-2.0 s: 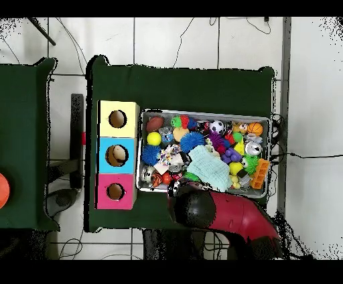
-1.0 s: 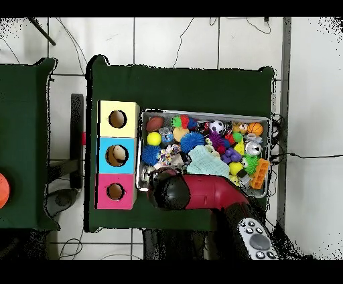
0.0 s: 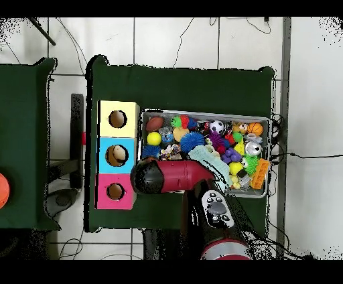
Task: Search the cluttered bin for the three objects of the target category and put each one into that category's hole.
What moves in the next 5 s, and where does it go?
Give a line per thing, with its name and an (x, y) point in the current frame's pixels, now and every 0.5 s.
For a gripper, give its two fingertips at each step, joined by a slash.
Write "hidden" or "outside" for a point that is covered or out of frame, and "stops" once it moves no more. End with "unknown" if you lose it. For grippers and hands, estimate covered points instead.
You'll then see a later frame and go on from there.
gripper: (151, 160)/(161, 158) (155, 148)/(165, 146) (157, 141)/(167, 139) (161, 133)/(171, 132) (167, 125)/(177, 124) (164, 124)/(174, 122) (158, 130)/(168, 127) (161, 133)/(172, 131) (164, 135)/(174, 133) (163, 138)/(173, 136) (163, 141)/(173, 139)

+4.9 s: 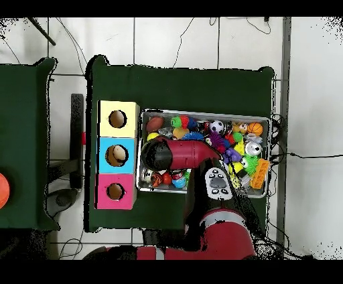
blue and grey ball: (166, 134) (166, 134) (167, 129) (168, 127) stops
gripper: (162, 141)/(172, 139) (165, 138)/(174, 136) (169, 135)/(178, 133) (169, 132)/(179, 130) (168, 129)/(178, 127) stops

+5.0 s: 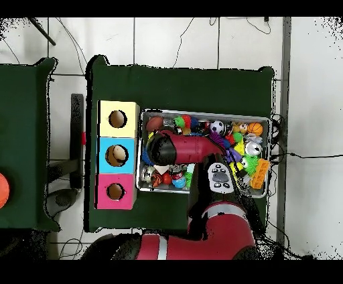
gripper: (167, 128)/(177, 127) (167, 129)/(176, 127) (172, 127)/(172, 127) (170, 127)/(170, 127) (167, 130)/(171, 129) (164, 132)/(174, 131) (163, 135)/(173, 133) (166, 130)/(175, 129) (165, 126)/(175, 125) stops

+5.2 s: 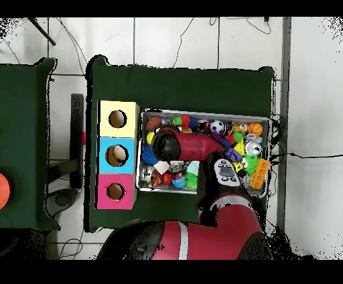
gripper: (166, 126)/(175, 125) (166, 126)/(175, 125) (165, 126)/(175, 125) (165, 124)/(174, 123) (162, 116)/(173, 115) (161, 110)/(172, 110) (160, 116)/(171, 116) (160, 121)/(170, 121) (160, 125)/(170, 125) (161, 121)/(171, 121) (164, 112)/(174, 113)

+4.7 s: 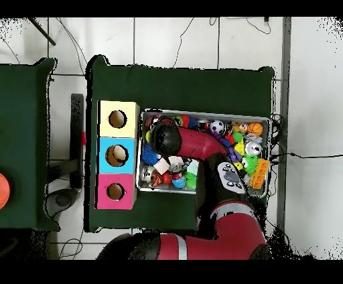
gripper: (162, 118)/(172, 118) (165, 108)/(175, 108) (167, 99)/(178, 99) (167, 102)/(177, 103) (162, 102)/(172, 102) (161, 97)/(172, 97) (167, 99)/(178, 99) (168, 106)/(180, 106) (167, 110)/(178, 111) (167, 116)/(178, 116) (171, 120)/(181, 120)

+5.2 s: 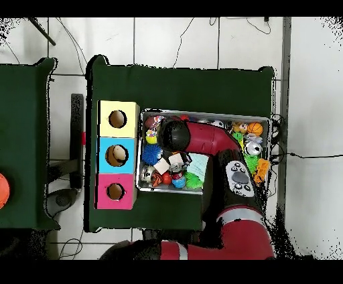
gripper: (172, 122)/(182, 122) (172, 121)/(182, 121) (172, 120)/(182, 119) (170, 119)/(180, 118) (165, 119)/(175, 118) (165, 117)/(175, 116) (164, 116)/(174, 115) (164, 116)/(174, 115) (167, 121)/(177, 120) (170, 128)/(180, 127) (164, 130)/(174, 130)

